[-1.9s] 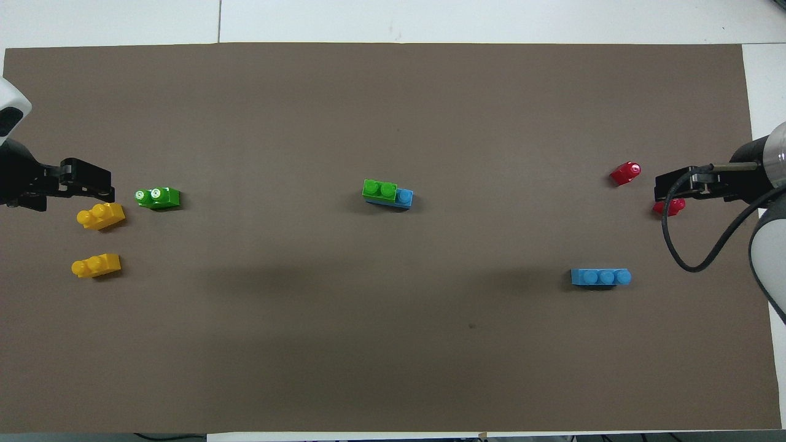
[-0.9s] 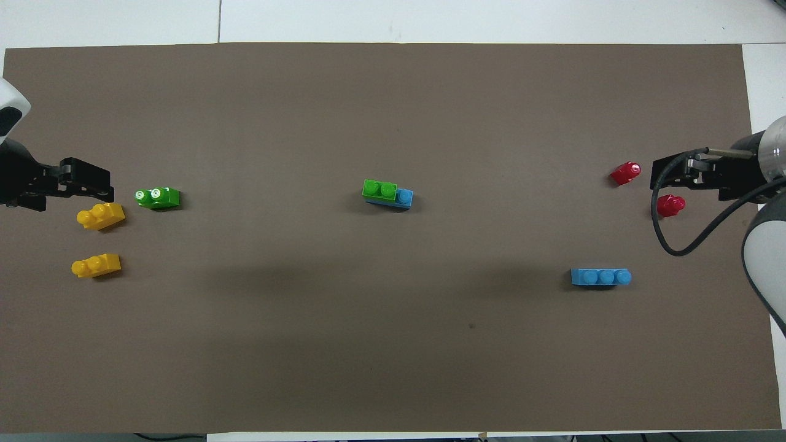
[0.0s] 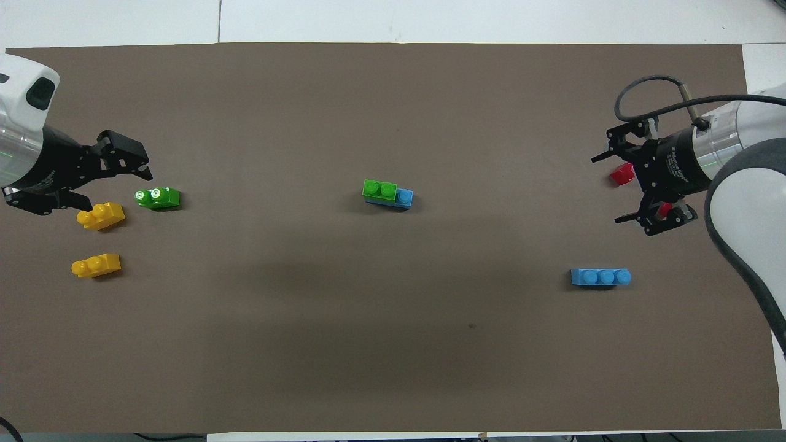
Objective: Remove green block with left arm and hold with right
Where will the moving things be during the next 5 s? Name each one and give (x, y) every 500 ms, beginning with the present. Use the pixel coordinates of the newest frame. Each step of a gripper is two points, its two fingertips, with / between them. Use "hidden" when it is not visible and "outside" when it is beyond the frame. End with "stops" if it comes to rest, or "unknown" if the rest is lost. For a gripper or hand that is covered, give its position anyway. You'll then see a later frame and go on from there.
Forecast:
robot's left gripper: (144, 173)/(87, 202) (192, 157)/(152, 201) (253, 145)/(233, 198) (318, 141)/(313, 194) (352, 144)/(356, 192) (370, 147)/(374, 194) (373, 154)/(378, 198) (375, 165)/(378, 209) (374, 170)/(377, 213) (375, 179)/(377, 209) (376, 187)/(376, 203)
robot's right gripper: (618, 215)/(597, 161) (539, 201)/(536, 148) (490, 207)/(490, 159) (462, 217)/(464, 171) (441, 218)/(444, 174) (430, 218)/(435, 175) (420, 216)/(425, 173) (406, 223)/(410, 182) (405, 220)/(411, 179) (399, 220)/(404, 182) (397, 208)/(399, 191)

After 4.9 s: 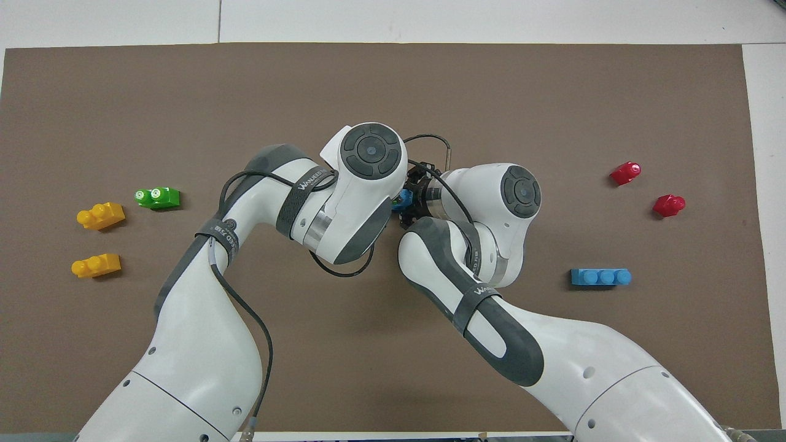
green block: hidden (365, 180) (309, 206) (230, 244) (174, 267) (156, 277) (163, 283) stops
long blue block: (389, 198) (386, 200) (389, 186) (449, 153) (537, 150) (569, 178) (569, 188) (570, 186) (565, 189) stops
robot's left gripper: (376, 187)/(377, 203) (366, 172)/(364, 189) (311, 183)/(300, 198) (237, 237)/(219, 243) (176, 259)/(158, 261) (168, 274)/(151, 274) (175, 278)/(158, 280) (181, 281)/(160, 283) (184, 269)/(140, 273) (148, 242)/(96, 245) (132, 235)/(76, 239)
robot's right gripper: (398, 211)/(401, 189) (396, 208)/(399, 192) (396, 203)/(398, 187) (452, 158)/(452, 140) (555, 152)/(554, 135) (576, 188)/(574, 171) (575, 197)/(573, 181) (576, 194)/(576, 178) (571, 197)/(571, 181) (571, 204)/(571, 174) (584, 196)/(582, 151)

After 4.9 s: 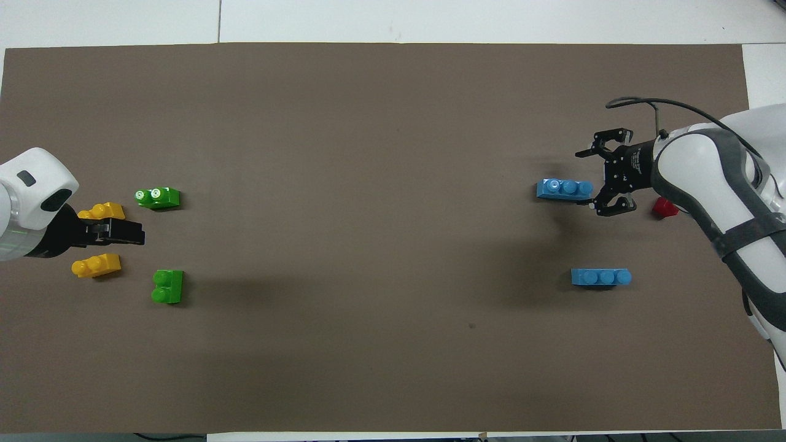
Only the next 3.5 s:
robot's left gripper: (137, 236)/(83, 240) (102, 200)/(41, 204) (103, 191)/(40, 193) (97, 201)/(29, 200) (101, 187)/(34, 186) (106, 176)/(40, 181) stops
robot's right gripper: (579, 199)/(578, 155) (637, 172)/(624, 121) (708, 166)/(661, 131) (752, 179)/(689, 169) (760, 181)/(694, 178) (768, 182)/(700, 179) stops

